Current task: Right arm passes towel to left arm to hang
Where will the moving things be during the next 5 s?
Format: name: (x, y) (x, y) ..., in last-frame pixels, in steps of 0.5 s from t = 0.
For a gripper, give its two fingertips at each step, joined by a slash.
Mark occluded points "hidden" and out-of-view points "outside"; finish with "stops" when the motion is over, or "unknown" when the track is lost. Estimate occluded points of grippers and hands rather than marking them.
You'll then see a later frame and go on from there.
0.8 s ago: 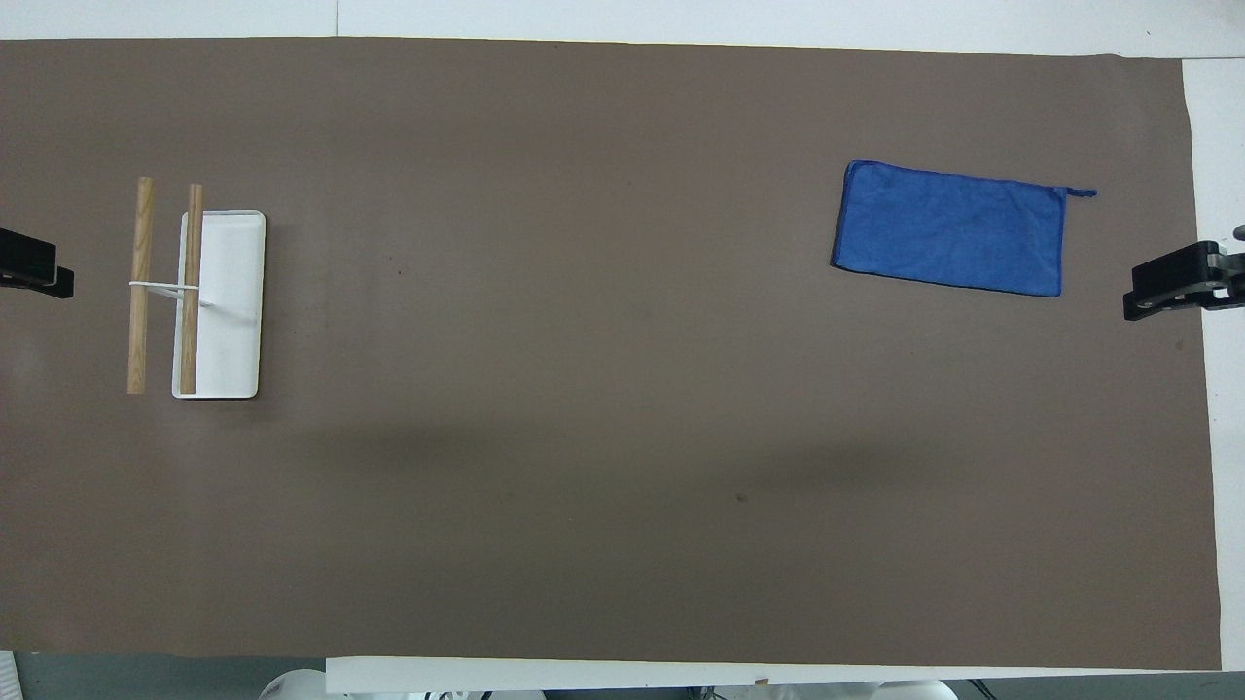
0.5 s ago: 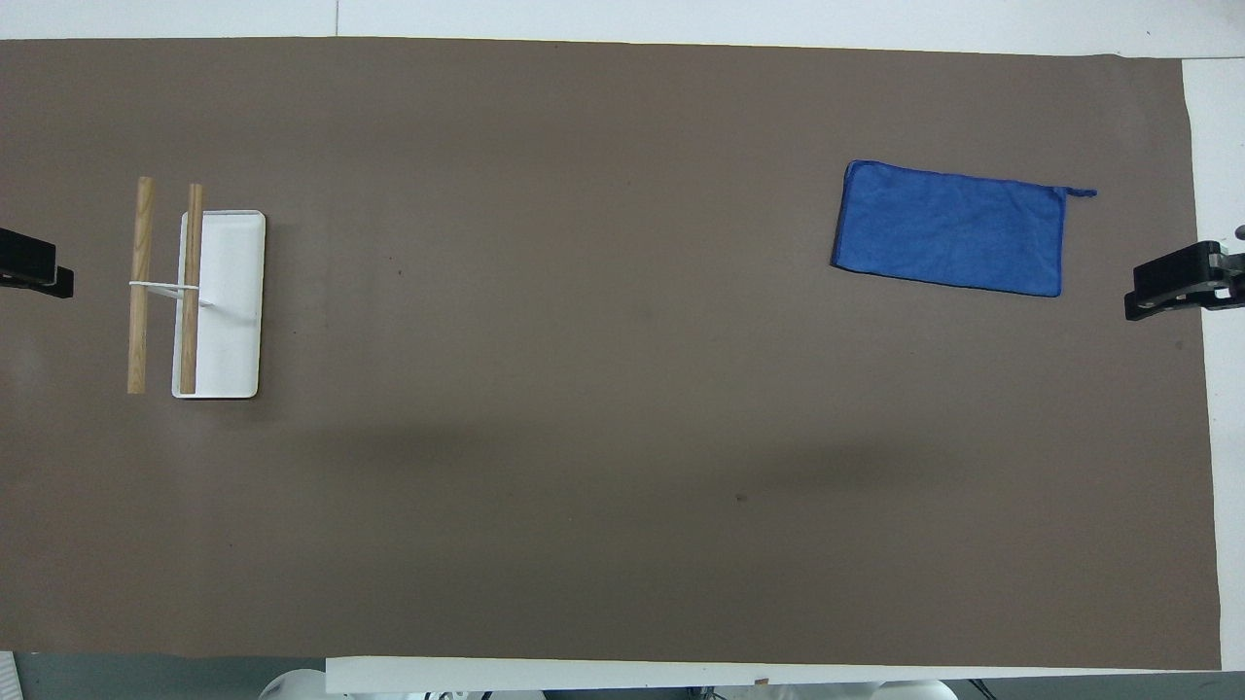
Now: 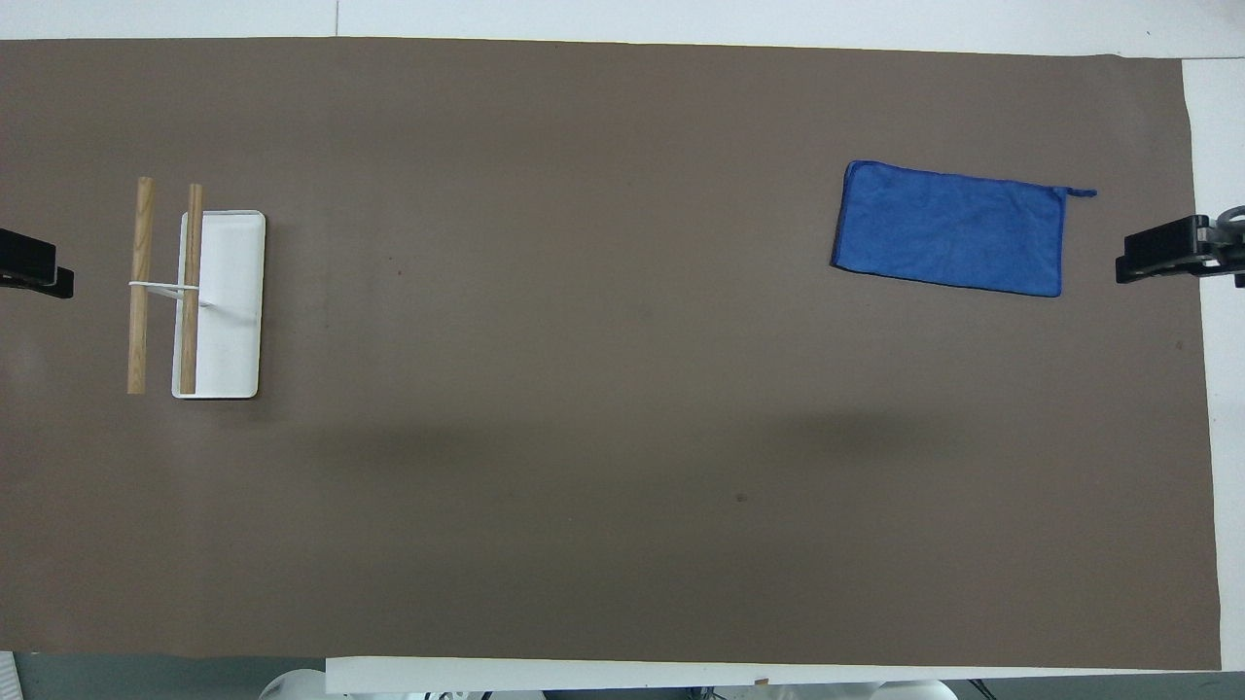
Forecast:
blue towel: (951, 227) (951, 227) (951, 227) (951, 227) (951, 227) (950, 228) (947, 229) (865, 215) (657, 257) (484, 286) (458, 293)
robot's left gripper: (57, 283)/outside (57, 283)/outside (57, 283)/outside (57, 283)/outside (57, 283)/outside (57, 283)/outside (57, 283)/outside (58, 287)/outside (107, 272)/(2, 314) (331, 228)/(278, 305) (395, 227)/(353, 297)
robot's right gripper: (1230, 270)/(1120, 266) (1074, 235)/(994, 232) (1005, 240)/(940, 239) (982, 247)/(924, 246) (975, 259)/(918, 258) (963, 264)/(927, 263) (944, 264)/(941, 264) (878, 226)/(875, 225) (670, 232)/(667, 229) (498, 258)/(496, 254) (486, 267)/(484, 262)

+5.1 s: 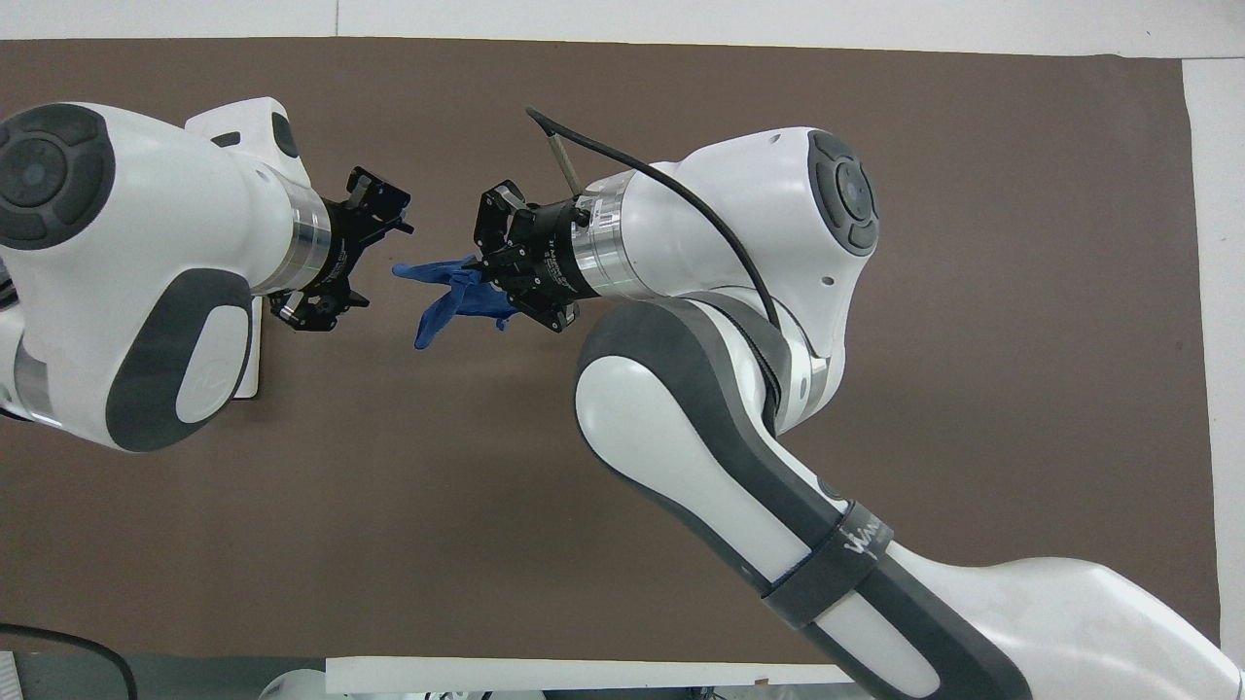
blue towel: (457, 294) (457, 294) (459, 295) (427, 314) (296, 285) (185, 248) (143, 240) (188, 247) stops
robot's left gripper: (400, 227)/(360, 293) (429, 236)/(401, 280) (422, 271)/(421, 273) (379, 274)/(378, 275) (202, 233)/(201, 235) (48, 200)/(46, 201) outside (1, 226)/outside (82, 267)/outside (36, 295)/outside (104, 291)/outside
robot's right gripper: (486, 267)/(484, 262) (486, 267)/(484, 262) (486, 267)/(484, 262) (522, 275)/(495, 237) (771, 215)/(703, 172) (1056, 221)/(958, 211) outside/(1129, 245) outside/(1134, 250) outside/(1144, 272) outside/(1168, 299) outside/(1174, 318)

